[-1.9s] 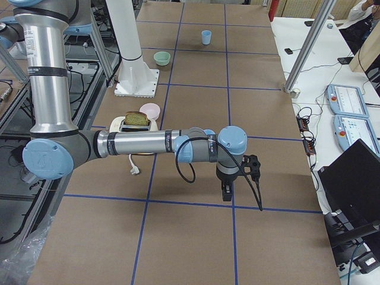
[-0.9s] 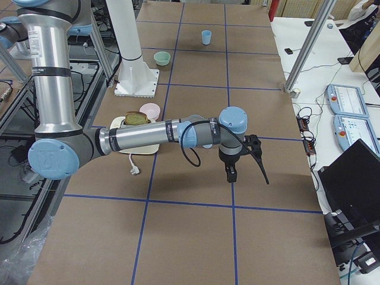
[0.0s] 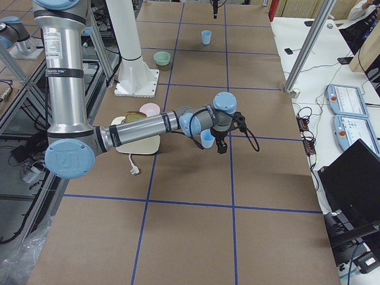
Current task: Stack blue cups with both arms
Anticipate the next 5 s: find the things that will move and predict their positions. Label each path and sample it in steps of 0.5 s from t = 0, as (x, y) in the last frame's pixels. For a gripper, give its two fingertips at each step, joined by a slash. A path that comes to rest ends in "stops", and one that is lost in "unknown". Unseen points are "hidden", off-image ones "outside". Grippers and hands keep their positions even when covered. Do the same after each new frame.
light blue cup: (206, 37) (206, 37) (206, 37) (206, 37) (207, 37) (207, 37) (208, 41) (208, 45) (208, 50) (202, 61) hidden
light blue cup: (208, 139) (207, 139) (207, 139) (207, 139) (207, 139) (207, 139) (207, 139) (207, 139) (207, 137) (212, 130) (216, 110)
right gripper: (221, 153)/(224, 151) (218, 151)/(222, 149) (216, 149)/(219, 147) (214, 148)/(218, 146) (213, 147)/(217, 145) (213, 147)/(216, 145) (212, 145)/(216, 144) (212, 143)/(217, 142) (213, 141)/(218, 140) (218, 134)/(222, 133) (221, 114)/(225, 112)
left gripper: (215, 18)/(215, 17) (212, 25)/(212, 22) (209, 31)/(209, 28) (208, 33)/(208, 31) (207, 33)/(207, 31) (207, 33)/(207, 31) (207, 36)/(208, 34) (207, 40)/(208, 37) (206, 45)/(207, 42) (200, 55)/(202, 53) (200, 64)/(202, 61)

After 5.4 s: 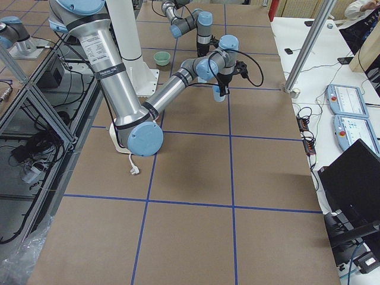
light blue cup: (219, 93) (213, 84) (208, 78) (205, 74) (201, 70) (201, 70) (202, 73) (203, 78) (203, 78) hidden hidden
right gripper: (223, 96)/(227, 94) (215, 87)/(219, 85) (210, 81)/(214, 79) (206, 77)/(210, 74) (203, 73)/(206, 70) (203, 72)/(207, 70) (204, 72)/(207, 70) (208, 73)/(211, 71) (222, 81)/(223, 78) (231, 110)/(232, 107) (229, 137)/(230, 134)
left gripper: (201, 70)/(202, 68) (201, 74)/(203, 71) (202, 68)/(203, 66) (202, 58)/(204, 56) (202, 48)/(204, 46) (202, 46)/(204, 44) (202, 46)/(204, 44) (204, 45)/(205, 43) (208, 40)/(209, 38) (215, 28)/(216, 26) outside

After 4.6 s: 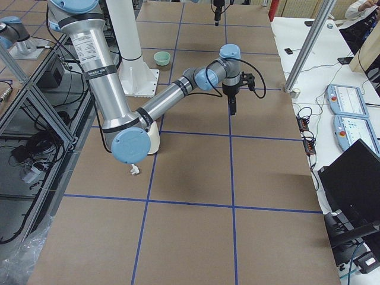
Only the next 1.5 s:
right gripper: (233, 115)/(233, 112) (228, 142)/(229, 139) (224, 168)/(225, 166) (220, 187)/(221, 184)

